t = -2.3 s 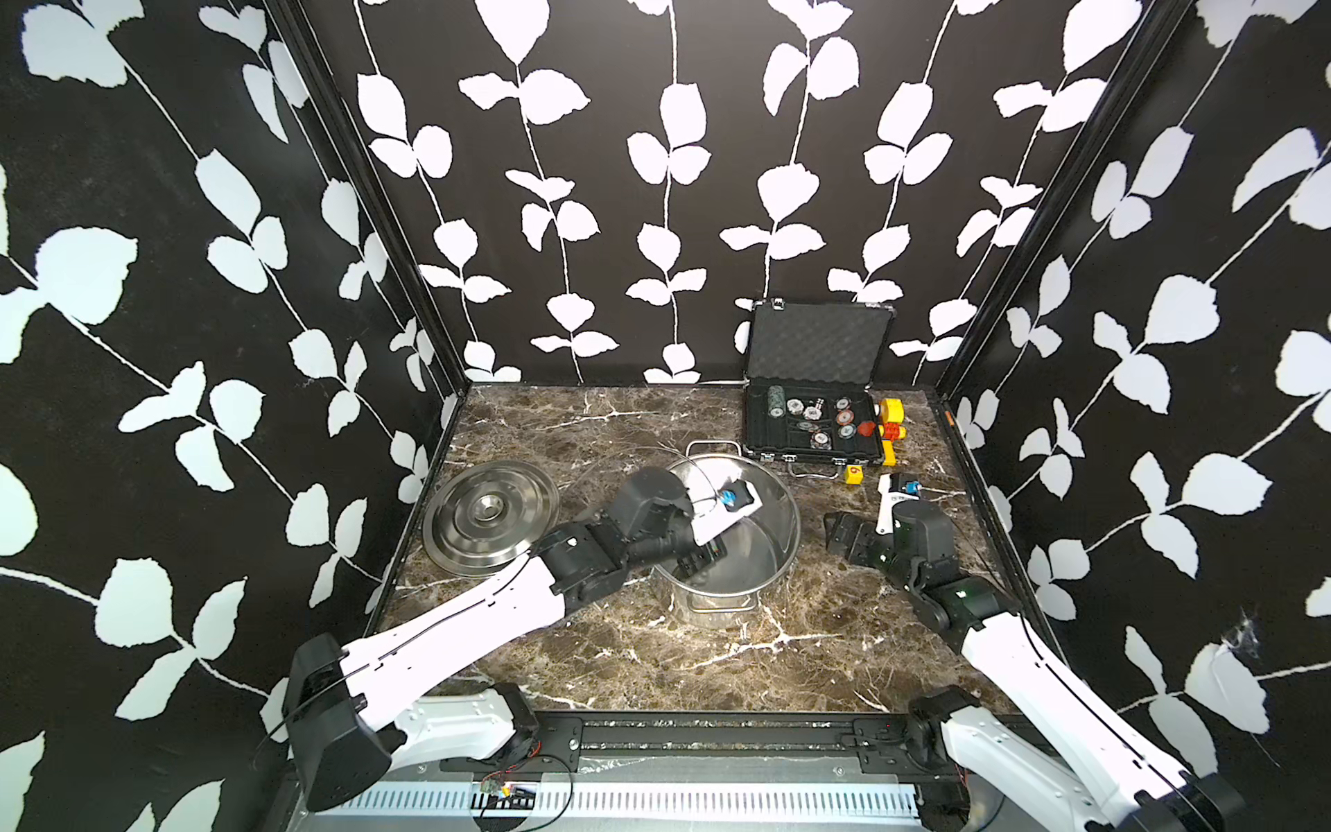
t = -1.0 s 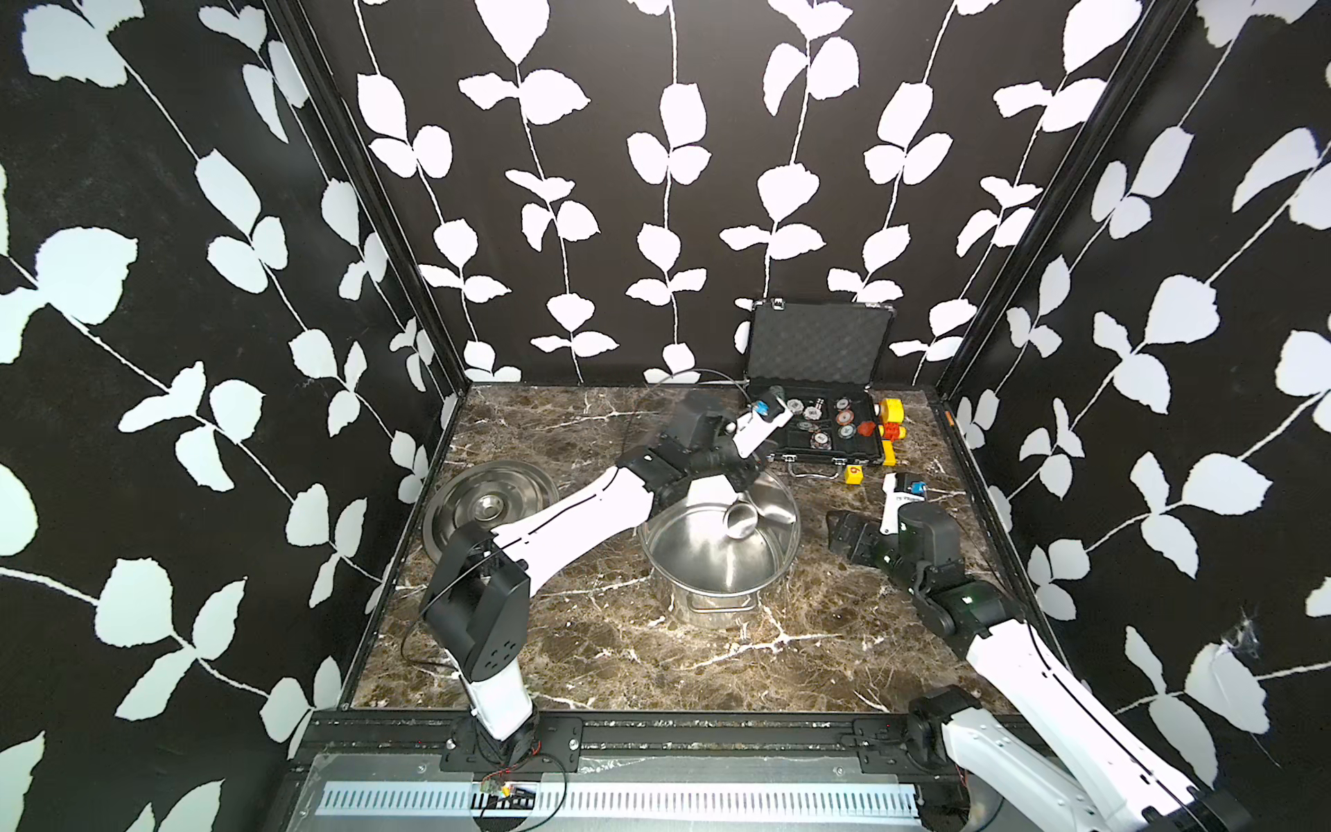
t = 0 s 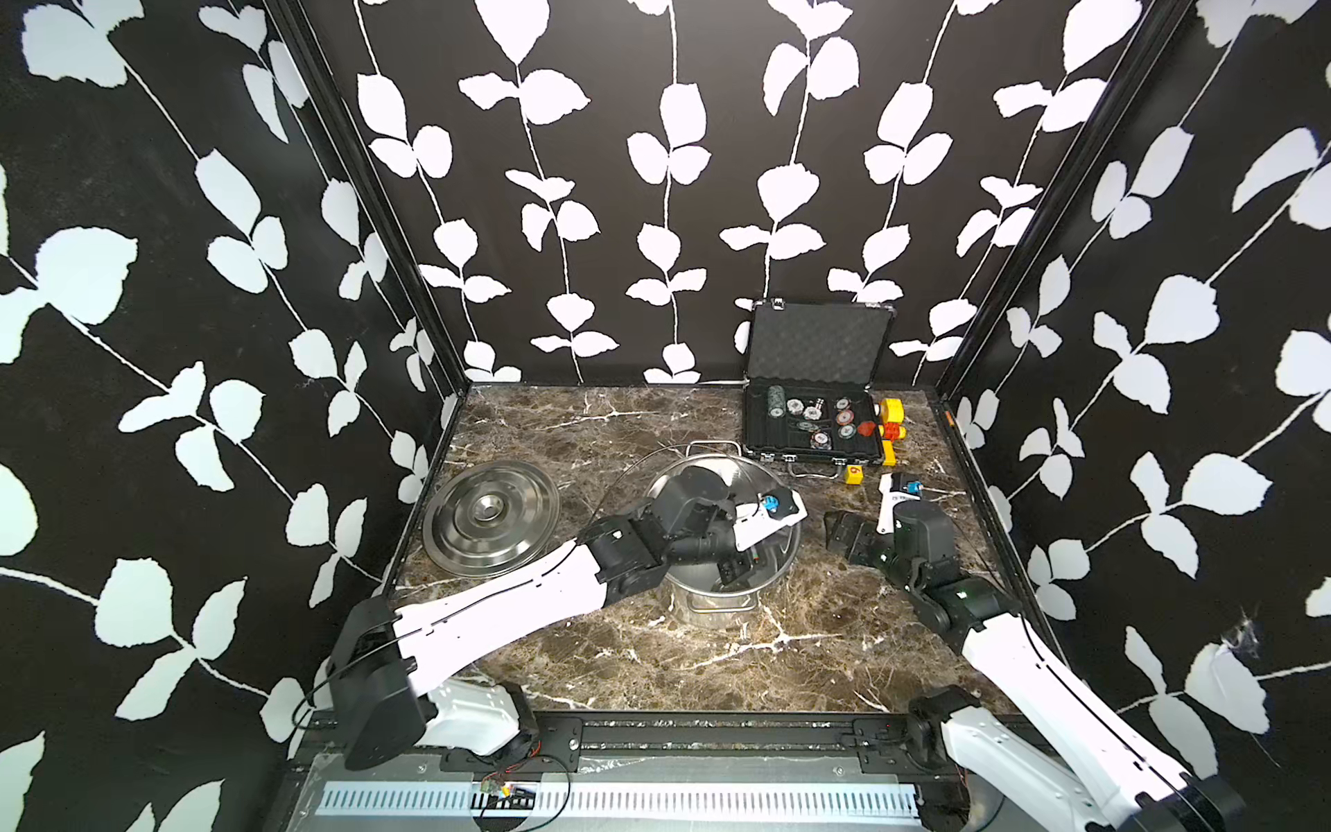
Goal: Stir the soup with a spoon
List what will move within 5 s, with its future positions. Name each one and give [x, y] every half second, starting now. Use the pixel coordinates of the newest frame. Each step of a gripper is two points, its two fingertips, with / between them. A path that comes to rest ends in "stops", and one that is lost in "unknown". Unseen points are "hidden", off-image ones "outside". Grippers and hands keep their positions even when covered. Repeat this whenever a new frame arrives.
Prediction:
steel ladle: [730, 584] [692, 575] [683, 554] [717, 516] [738, 541] [727, 577] [685, 569] [674, 525] [712, 502] [740, 551] [717, 581]
robot's left gripper: [786, 539]/[786, 539] [726, 522]/[726, 522] [684, 471]/[684, 471] [737, 431]/[737, 431] [813, 483]/[813, 483] [774, 535]/[774, 535] [717, 511]/[717, 511] [693, 454]/[693, 454] [746, 430]/[747, 430] [811, 493]/[811, 494] [771, 543]/[771, 543]

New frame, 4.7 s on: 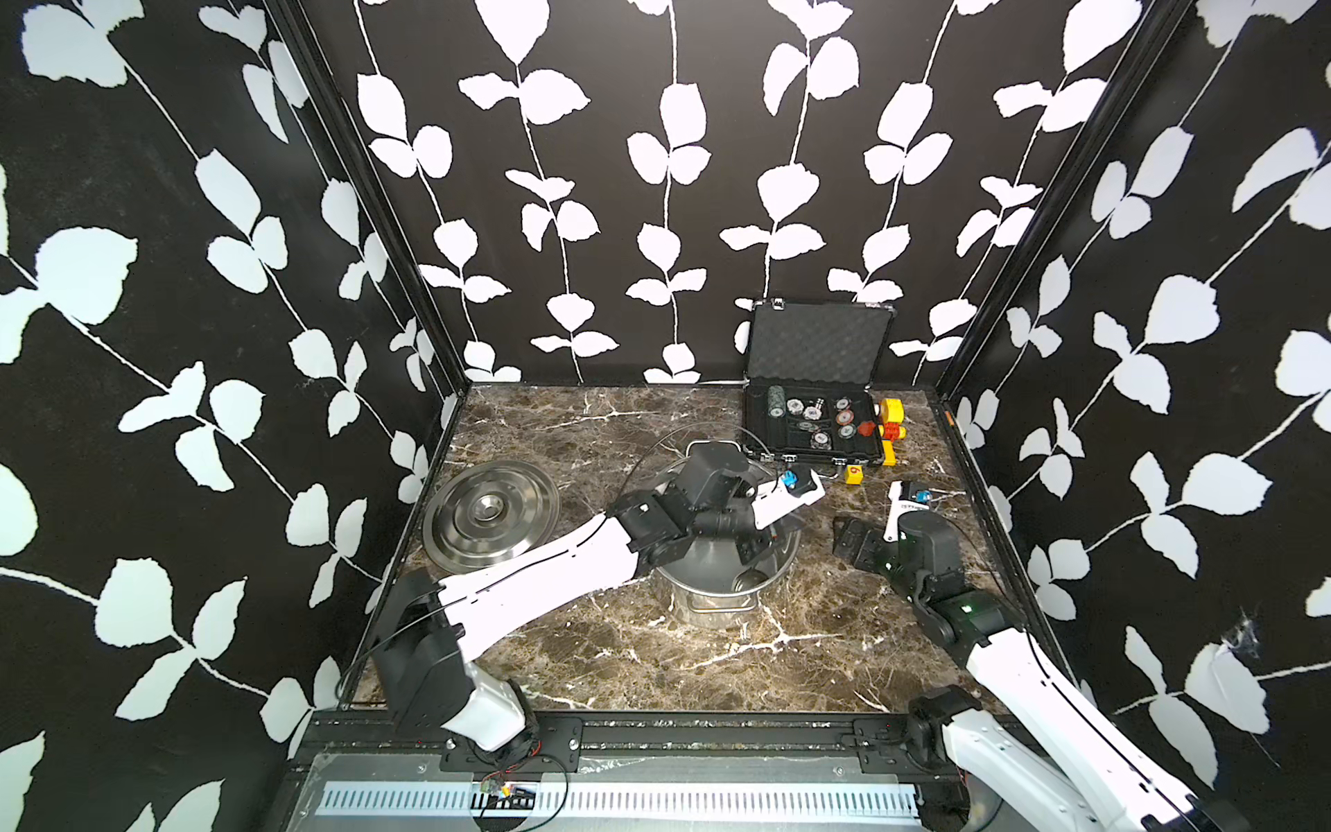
steel ladle: [751, 570] [698, 577] [673, 542] [699, 508] [726, 543] [743, 567] [712, 543] [682, 518] [740, 530] [743, 560] [705, 559]
robot's left gripper: [803, 525]/[803, 525] [742, 529]/[742, 529] [694, 474]/[694, 474] [728, 434]/[728, 434] [805, 469]/[805, 470] [784, 530]/[784, 530] [707, 492]/[707, 492] [712, 447]/[712, 447] [789, 451]/[789, 451] [798, 512]/[799, 512] [742, 515]/[742, 515]

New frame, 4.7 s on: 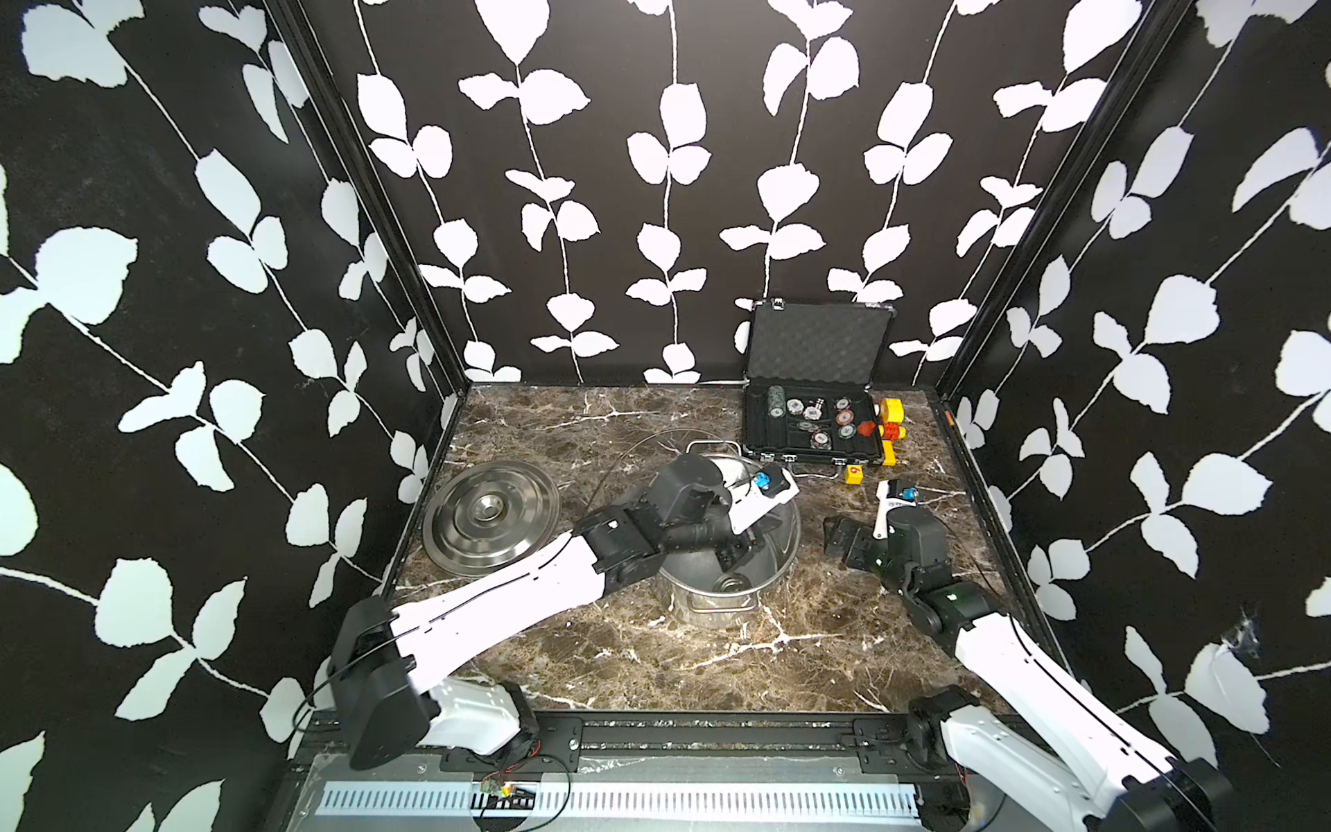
steel ladle: [730, 576] [688, 548] [672, 536] [693, 549] [715, 562] [707, 561] [671, 536] [701, 504] [754, 532] [725, 559] [682, 555]
robot's left gripper: [780, 523]/[780, 523] [709, 489]/[709, 489] [698, 436]/[698, 436] [762, 433]/[762, 433] [800, 492]/[800, 492] [747, 510]/[747, 510] [685, 462]/[685, 462] [719, 421]/[719, 421] [799, 450]/[799, 450] [783, 509]/[783, 509] [703, 484]/[703, 485]

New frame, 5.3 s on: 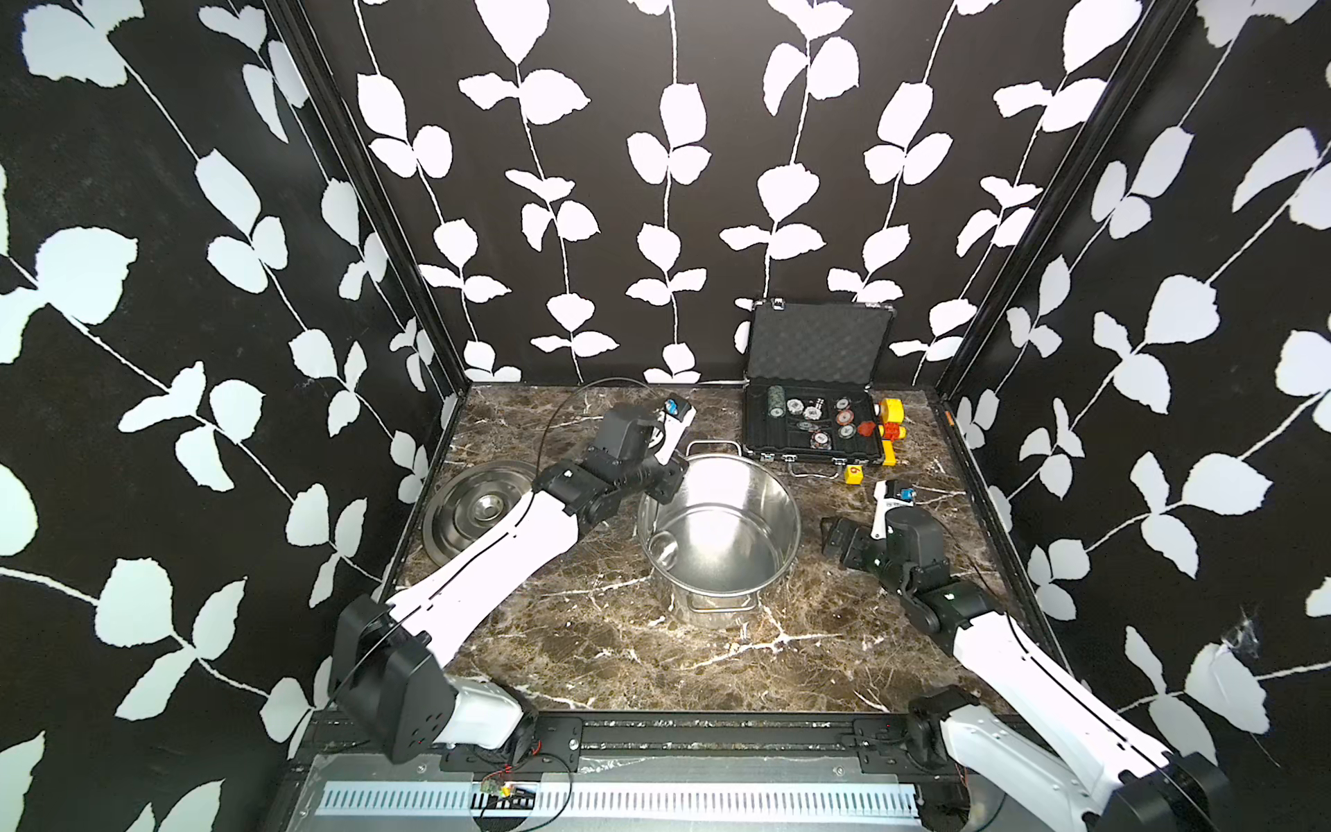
steel ladle: [663, 530] [695, 501] [761, 528] [742, 570] [689, 568] [682, 544] [716, 532] [724, 517] [723, 532] [763, 555] [867, 580]
steel pot with two handles: [720, 530] [720, 530] [720, 530] [720, 530] [713, 531] [686, 532] stops
robot's left gripper: [679, 458]/[679, 459] [722, 423]/[722, 423] [795, 454]/[795, 454] [793, 513]/[793, 513] [721, 499]/[721, 499] [710, 464]/[710, 464] [732, 448]/[732, 448] [727, 431]/[727, 431] [733, 441]/[733, 441] [709, 424]/[727, 443] [539, 407]/[607, 421]
robot's right gripper: [823, 520]/[867, 533] [826, 518]/[871, 531] [827, 517]/[872, 530] [826, 518]/[871, 530] [807, 515]/[849, 522] [762, 516]/[797, 503] [746, 528]/[768, 501] [712, 511]/[721, 487] [699, 503]/[701, 492] [714, 499]/[714, 499] [852, 514]/[853, 514]

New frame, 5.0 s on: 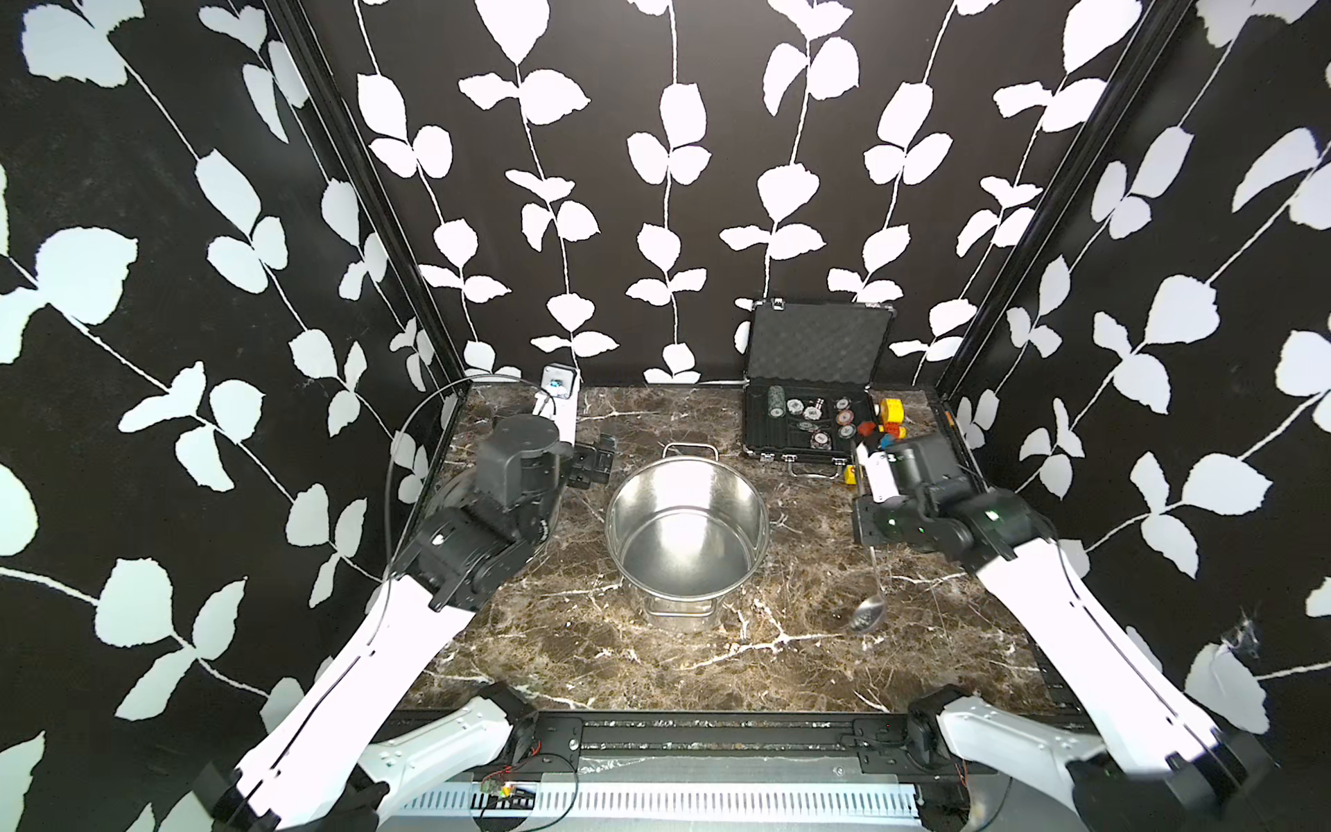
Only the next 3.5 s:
steel ladle: [867, 580] [859, 601] [838, 595] [826, 595] [814, 595] stops
robot's left gripper: [539, 407]/[607, 421] [506, 461]/[565, 462] [501, 484]/[555, 480] [503, 485]/[556, 483] [506, 491]/[558, 491] stops
robot's right gripper: [852, 514]/[853, 514] [836, 557]/[836, 557] [819, 556]/[826, 554] [804, 546]/[833, 541] [853, 513]/[906, 513] [852, 520]/[902, 518] [846, 508]/[892, 505] [852, 500]/[899, 499]

